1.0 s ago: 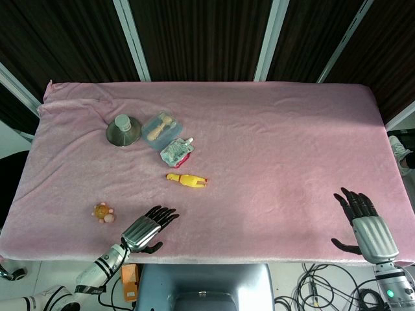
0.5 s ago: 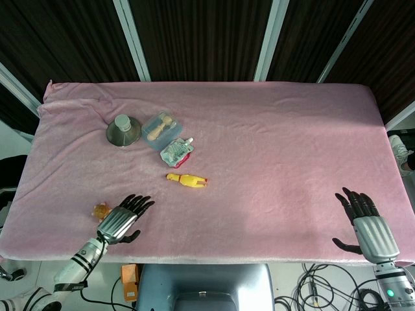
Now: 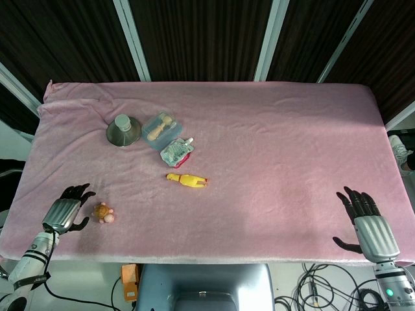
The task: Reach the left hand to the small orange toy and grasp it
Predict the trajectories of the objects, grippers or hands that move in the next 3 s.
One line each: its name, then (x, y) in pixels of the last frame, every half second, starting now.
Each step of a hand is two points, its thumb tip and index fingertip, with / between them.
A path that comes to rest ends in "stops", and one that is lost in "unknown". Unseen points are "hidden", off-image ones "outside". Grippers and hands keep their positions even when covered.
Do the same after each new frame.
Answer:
small orange toy: (103, 213) (105, 214) (110, 215) (115, 213) stops
left hand: (88, 218)/(95, 194) (96, 221)/(103, 205) (105, 219)/(110, 208) (110, 214)/(117, 205) (110, 215)/(117, 197) (91, 229)/(96, 197) (64, 244)/(65, 209)

